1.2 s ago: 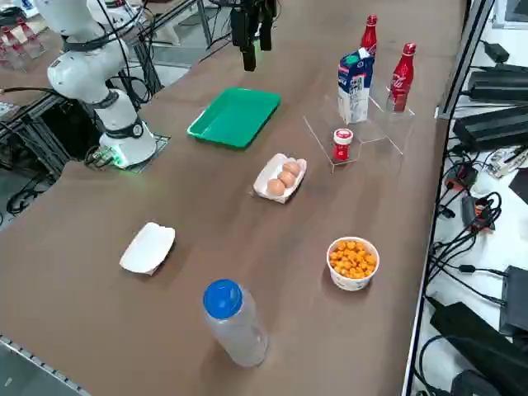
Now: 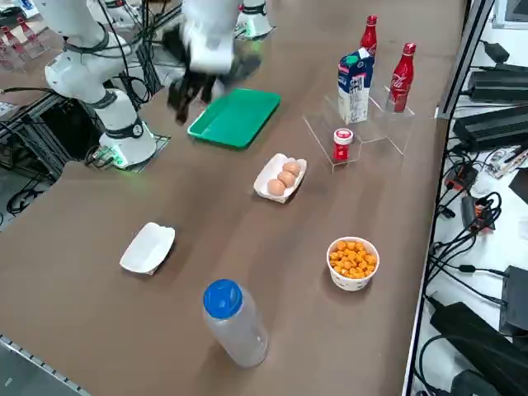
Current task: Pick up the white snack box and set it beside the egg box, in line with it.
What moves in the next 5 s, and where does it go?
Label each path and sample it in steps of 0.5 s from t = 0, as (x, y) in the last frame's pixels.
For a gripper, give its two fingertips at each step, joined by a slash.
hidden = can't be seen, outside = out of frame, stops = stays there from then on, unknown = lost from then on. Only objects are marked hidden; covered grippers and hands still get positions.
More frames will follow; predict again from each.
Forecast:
empty white snack box: (148, 248) (148, 248) (148, 248) (148, 248) (148, 248) (150, 248) (156, 247) (161, 247) (191, 237) (245, 218) (255, 218)
gripper: (181, 121)/(207, 102) (170, 195)/(192, 173) (164, 230)/(183, 207) (154, 239)/(173, 215) (160, 240)/(174, 221) (166, 234)/(168, 231) (166, 234)/(167, 233) (169, 233)/(169, 232) (206, 207)/(206, 206) (262, 186)/(262, 186) (272, 209)/(272, 209)

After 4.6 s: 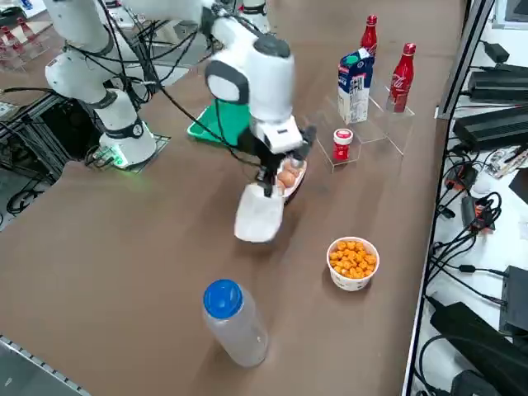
empty white snack box: (259, 213) (253, 220) (247, 227) stops
gripper: (268, 193)/(269, 192) (270, 211)/(270, 210) (262, 213)/(262, 213) (260, 213)/(260, 213) (259, 215)/(260, 214) (252, 221)/(265, 207) (258, 204)/(276, 185) (263, 123)/(285, 102) (243, 74)/(262, 51) (254, 56)/(269, 36) (236, 63)/(253, 45)

